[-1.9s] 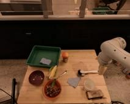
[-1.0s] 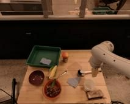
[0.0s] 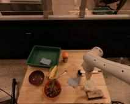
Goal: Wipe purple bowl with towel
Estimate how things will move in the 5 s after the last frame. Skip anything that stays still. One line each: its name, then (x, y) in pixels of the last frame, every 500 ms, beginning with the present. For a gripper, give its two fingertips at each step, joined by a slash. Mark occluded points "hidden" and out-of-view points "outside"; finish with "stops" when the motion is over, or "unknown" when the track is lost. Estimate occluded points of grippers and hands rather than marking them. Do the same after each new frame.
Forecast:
grey towel: (74, 82) (74, 82) (74, 82) (74, 82) (74, 82) (74, 82) (74, 82) (73, 81) (73, 81) (72, 80) (72, 79)
robot's right gripper: (88, 80)/(82, 67) (86, 81)/(80, 68) (90, 80)/(85, 66) (93, 79)/(87, 64) (84, 78)/(76, 64) (82, 79)/(74, 66) (81, 81)/(74, 68) (80, 82)/(72, 70) (79, 84)/(72, 72) (80, 85)/(72, 73) (80, 85)/(73, 73)

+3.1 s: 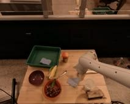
grey towel: (74, 82) (73, 81) (73, 80) (72, 80) (71, 79) (71, 78) (70, 77) (70, 76) (69, 76) (68, 75) (68, 74)
robot's right gripper: (81, 81)/(74, 68) (79, 82)/(72, 70) (79, 84)/(72, 72) (79, 85)/(72, 73) (80, 85)/(73, 73) (79, 82)/(75, 76) (78, 78)/(78, 77) (79, 76)/(79, 75) (78, 75)/(77, 73) (76, 73)/(75, 71) (73, 71)/(72, 70)

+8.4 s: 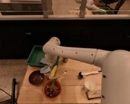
grey towel: (45, 69) (43, 71) (40, 73) (38, 75) (37, 77) (36, 77) (34, 77) (30, 79) (29, 84) (33, 85) (35, 83)
robot's right gripper: (50, 66)/(49, 66) (46, 67)/(46, 66) (44, 68)/(44, 68) (42, 70)/(41, 70) (40, 72)/(39, 72) (39, 73)/(38, 72) (37, 72)/(36, 72) (33, 74)/(32, 74) (29, 79)/(28, 79) (35, 81)/(34, 80) (39, 79)/(38, 79)

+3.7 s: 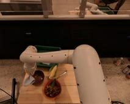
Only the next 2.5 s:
grey towel: (29, 81) (30, 85) (35, 85) (35, 82) (35, 78) (35, 76)
robot's right gripper: (31, 76)/(30, 75) (31, 80)/(30, 80) (37, 81)/(36, 81) (40, 77)/(39, 77) (40, 72)/(39, 72) (35, 72)/(34, 72)

